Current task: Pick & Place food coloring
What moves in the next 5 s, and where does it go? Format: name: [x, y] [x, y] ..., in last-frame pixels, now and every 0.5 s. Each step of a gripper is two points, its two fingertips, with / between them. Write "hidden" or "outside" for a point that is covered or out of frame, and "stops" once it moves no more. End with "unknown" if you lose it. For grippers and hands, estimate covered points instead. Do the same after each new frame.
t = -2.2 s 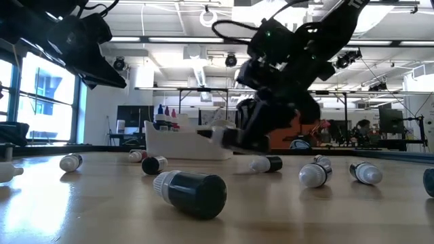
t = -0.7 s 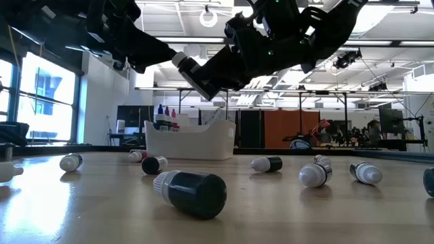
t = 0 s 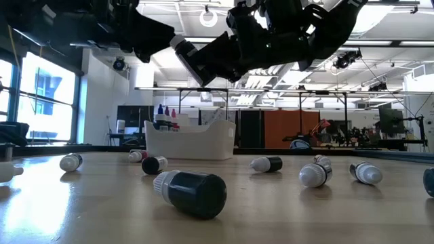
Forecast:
tall dark bottle with black nozzle: [189, 59] [190, 58] [189, 50] [188, 46] [188, 47] [186, 57] [174, 100] [176, 107] [180, 113] [186, 113] [186, 122]
robot's left gripper: [180, 38]/[176, 30] [190, 33]/[188, 29] [190, 27]/[190, 26] [191, 18]/[189, 14] [191, 12]/[190, 10] [191, 22]/[191, 21] [185, 80]/[186, 80] [187, 83]/[187, 83] [188, 97]/[188, 97] [194, 96]/[195, 95] [197, 105]/[197, 105]
robot's right gripper: [188, 61]/[189, 65] [188, 60]/[189, 64] [187, 54]/[188, 59] [186, 43]/[187, 47] [186, 36]/[187, 40] [185, 33]/[188, 39] [196, 53]/[203, 53] [197, 57]/[204, 58] stops

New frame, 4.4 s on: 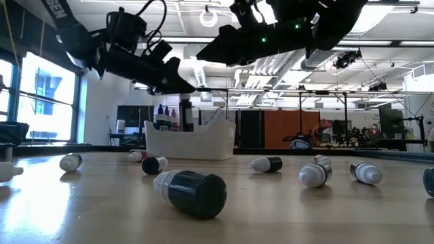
tall dark bottle with black nozzle: [186, 112] [186, 120] [187, 128] hidden hidden hidden hidden hidden hidden [187, 131] [187, 131]
small dark bottle with white cap: [155, 165] [155, 165] [155, 165] [155, 165] [155, 165] [155, 165] [157, 163] [160, 158] [152, 141] [177, 85] hidden
robot's left gripper: [194, 91]/[195, 91] [198, 104]/[199, 103] [196, 106]/[198, 106] [195, 56]/[197, 55] [139, 43]/[138, 40] [129, 84]/[128, 82] [131, 106]/[130, 105] [130, 115]/[128, 114] [128, 123]/[127, 123] [131, 136]/[131, 136] [137, 153]/[138, 155]
robot's right gripper: [197, 57]/[203, 58] [197, 57]/[203, 58] [197, 58]/[203, 58] [196, 59]/[201, 59] [180, 44]/[170, 48] [159, 129]/[144, 129] [166, 172]/[153, 165] [167, 175]/[165, 174] [138, 142]/[140, 140] [176, 98]/[179, 97] [194, 133]/[198, 131]

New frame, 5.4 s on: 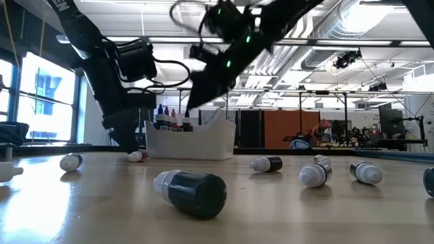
small dark bottle with white cap: [140, 153] [138, 150] [165, 116] [178, 114] hidden hidden hidden hidden hidden hidden hidden
small dark bottle with white cap: [267, 164] [267, 164] [267, 164] [267, 164] [264, 164] [261, 164] [215, 111] [200, 103] hidden hidden hidden
robot's left gripper: [136, 159]/[137, 161] [137, 157]/[137, 157] [162, 113]/[163, 112] [180, 117]/[181, 116] [182, 114]/[187, 114] [170, 54]/[171, 51] [133, 16]/[131, 9] [116, 32]/[113, 24] [129, 116]/[132, 110] [137, 149]/[143, 144] [137, 154]/[144, 150]
robot's right gripper: [189, 109]/[194, 107] [234, 90]/[228, 97] [266, 144]/[259, 143] [279, 154]/[265, 152] [277, 166]/[261, 162] [268, 178]/[258, 174] [204, 124]/[204, 124] [196, 100]/[199, 100] [204, 113]/[208, 112] stops

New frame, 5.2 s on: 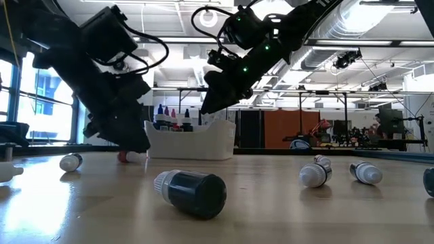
small red bottle with white cap: [129, 157] [111, 158] [118, 158] [115, 158] [116, 157] [119, 157] [118, 157] [117, 158] [152, 134] [193, 114] hidden
robot's left gripper: [142, 152]/[149, 149] [140, 152]/[143, 151] [130, 132]/[118, 134] [133, 144]/[119, 149] [137, 141]/[122, 148] [121, 133]/[102, 138] [129, 149]/[110, 155] [124, 166]/[109, 170] [152, 145]/[147, 148] [202, 110]/[203, 111] [207, 113]/[209, 115]
robot's right gripper: [203, 113]/[208, 112] [203, 112]/[208, 111] [202, 114]/[207, 113] [201, 114]/[206, 113] [203, 116]/[207, 115] [205, 118]/[209, 117] [203, 117]/[207, 117] [203, 117]/[207, 117] [210, 117]/[214, 118] [266, 92]/[268, 95] [323, 145]/[311, 145]

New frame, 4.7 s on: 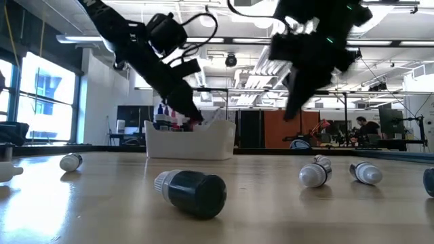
small dark bottle with white cap: [322, 162] [328, 162] [334, 162] [341, 162] [349, 162] [348, 162] [346, 162] [287, 133] [228, 104] hidden hidden
robot's left gripper: [202, 118]/[204, 120] [214, 78]/[218, 78] [217, 42]/[220, 39] [216, 25]/[221, 22] outside outside outside [141, 41]/[140, 36] [146, 64]/[147, 59] [138, 79]/[138, 74] [91, 90]/[70, 80]
robot's right gripper: [289, 117]/[285, 118] [329, 150]/[314, 148] [338, 173]/[321, 168] [334, 179]/[329, 178] [305, 144]/[297, 144] [363, 155]/[352, 152] [355, 173]/[345, 171] [285, 126]/[282, 127] [210, 60]/[212, 61] [197, 122]/[201, 120] [203, 85]/[207, 84]

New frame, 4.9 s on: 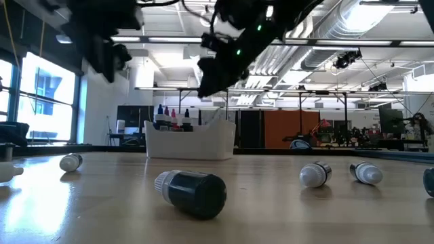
small dark bottle with white cap: [71, 162] [71, 162] [81, 162] [87, 162] [101, 157] [153, 124] [190, 113] [195, 123] hidden hidden hidden
small dark bottle with white cap: [315, 174] [315, 174] [315, 174] [315, 174] [315, 174] [315, 174] [315, 174] [315, 174] [315, 174] [315, 174] [279, 154]
robot's left gripper: [112, 81]/[101, 72] [82, 114]/[46, 109] [92, 156]/[65, 159] [102, 164]/[76, 168] [103, 164]/[91, 166] [168, 117]/[168, 119] [195, 112]/[197, 112] [198, 118]/[202, 118] [213, 77]/[216, 73] [219, 64]/[222, 60] [219, 56]/[220, 53]
robot's right gripper: [200, 98]/[205, 96] [200, 77]/[205, 76] [200, 74]/[204, 74] [200, 75]/[204, 74] [200, 75]/[204, 74] [231, 77]/[234, 76] [257, 86]/[259, 85] [272, 114]/[270, 118] [324, 120]/[297, 120] [331, 178]/[300, 172] [325, 203]/[304, 196]

